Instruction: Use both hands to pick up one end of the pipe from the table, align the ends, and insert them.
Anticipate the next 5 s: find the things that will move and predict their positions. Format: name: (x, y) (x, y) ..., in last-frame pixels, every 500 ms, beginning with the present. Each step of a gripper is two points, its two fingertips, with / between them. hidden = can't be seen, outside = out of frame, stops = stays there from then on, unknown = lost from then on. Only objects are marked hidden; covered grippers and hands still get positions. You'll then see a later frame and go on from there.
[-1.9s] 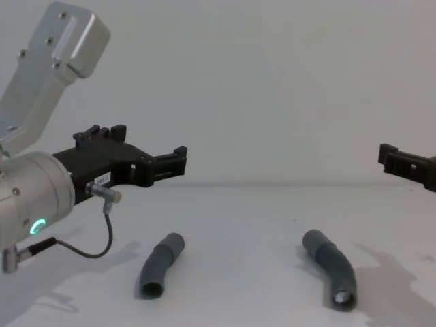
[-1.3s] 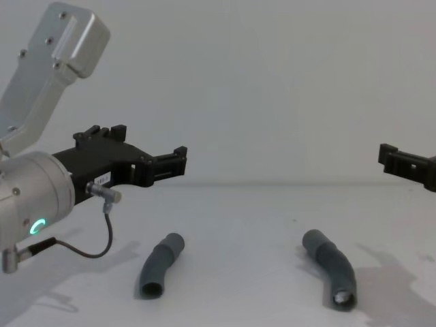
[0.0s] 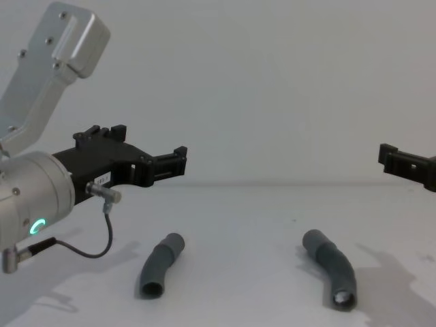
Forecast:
left gripper: (121, 131)/(182, 153) (127, 137)/(188, 159) (140, 159)/(202, 178) (134, 195)/(193, 206) (129, 223)/(187, 233) (131, 237)/(186, 249) (136, 242)/(190, 254) (141, 244)/(194, 257) (146, 246)/(196, 259) (153, 249)/(190, 258) (158, 251)/(185, 258)

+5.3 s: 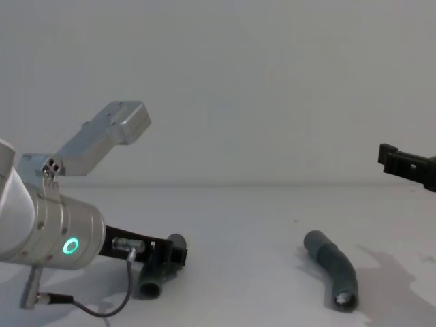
right gripper: (384, 153)/(435, 142) (383, 150)/(435, 138) (381, 146)/(435, 135) (359, 126)/(419, 117) (338, 144)/(394, 132) (323, 182)/(375, 165) (317, 209)/(364, 193) (317, 229)/(358, 213) (315, 243)/(352, 228) (313, 248)/(348, 234) (311, 253)/(344, 239)

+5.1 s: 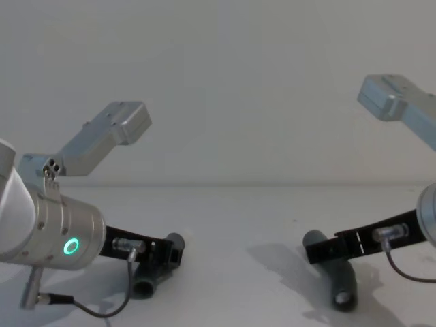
gray hose with white connector: (158, 262) (158, 262) (158, 262) (158, 262) (158, 262) (158, 262) (159, 262) (171, 247) (192, 210) (203, 170) (212, 155)
gray hose with plain socket: (334, 268) (334, 268) (334, 268) (334, 268) (334, 268) (340, 267) (345, 266) (352, 257) (369, 230) (387, 199) (395, 180)
left gripper: (164, 253)/(178, 258) (164, 253)/(178, 258) (164, 253)/(178, 258) (164, 253)/(178, 258) (164, 253)/(178, 258) (164, 253)/(178, 258) (165, 252)/(179, 258) (177, 238)/(191, 244) (198, 202)/(212, 209) (211, 161)/(225, 172) (220, 146)/(234, 160)
right gripper: (311, 254)/(343, 240) (311, 259)/(343, 245) (312, 264)/(344, 249) (313, 267)/(345, 252) (314, 269)/(344, 254) (325, 268)/(344, 256) (334, 266)/(344, 258) (341, 257)/(352, 249) (358, 232)/(371, 222) (377, 201)/(393, 188) (388, 187)/(404, 170)

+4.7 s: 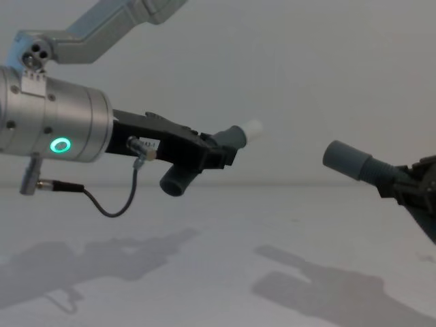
gray hose with white connector: (208, 154) (215, 156) (225, 155) (224, 167) (216, 174) (210, 171) (212, 171) (216, 173) (219, 175) (217, 179) (216, 182)
gray hose with plain socket: (394, 186) (395, 176) (390, 176) (387, 175) (387, 187) (390, 205) (389, 210) (386, 212) (383, 214) stops
left gripper: (216, 145)/(230, 157) (222, 146)/(236, 162) (232, 145)/(246, 163) (233, 155)/(243, 176) (225, 163)/(233, 186) (220, 159)/(226, 182) (222, 159)/(227, 183) (225, 161)/(231, 184) (229, 162)/(234, 186) (227, 166)/(232, 190) (226, 170)/(231, 194)
right gripper: (384, 189)/(401, 174) (391, 185)/(405, 168) (389, 189)/(403, 170) (388, 188)/(401, 168) (391, 202)/(403, 180) (394, 221)/(405, 198) (393, 227)/(404, 204) (391, 228)/(401, 205) (389, 229)/(399, 207) (387, 227)/(398, 206) (385, 225)/(396, 205)

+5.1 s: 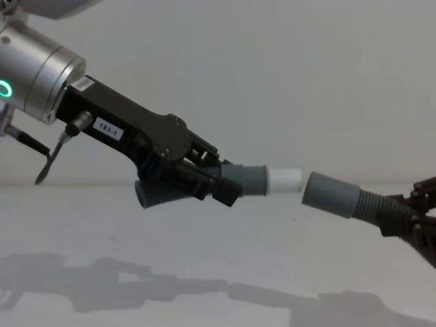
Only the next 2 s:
gray hose with white connector: (217, 183) (220, 189) (219, 194) stops
gray hose with plain socket: (381, 211) (378, 209) (373, 207) (369, 210) (367, 217)
left gripper: (226, 170)/(231, 194) (229, 177)/(233, 200) (228, 182)/(230, 205) (227, 181)/(229, 205) (230, 181)/(233, 206)
right gripper: (385, 225)/(395, 204) (380, 224)/(390, 203) (375, 220)/(384, 199) (371, 223)/(380, 201) (370, 230)/(378, 206)

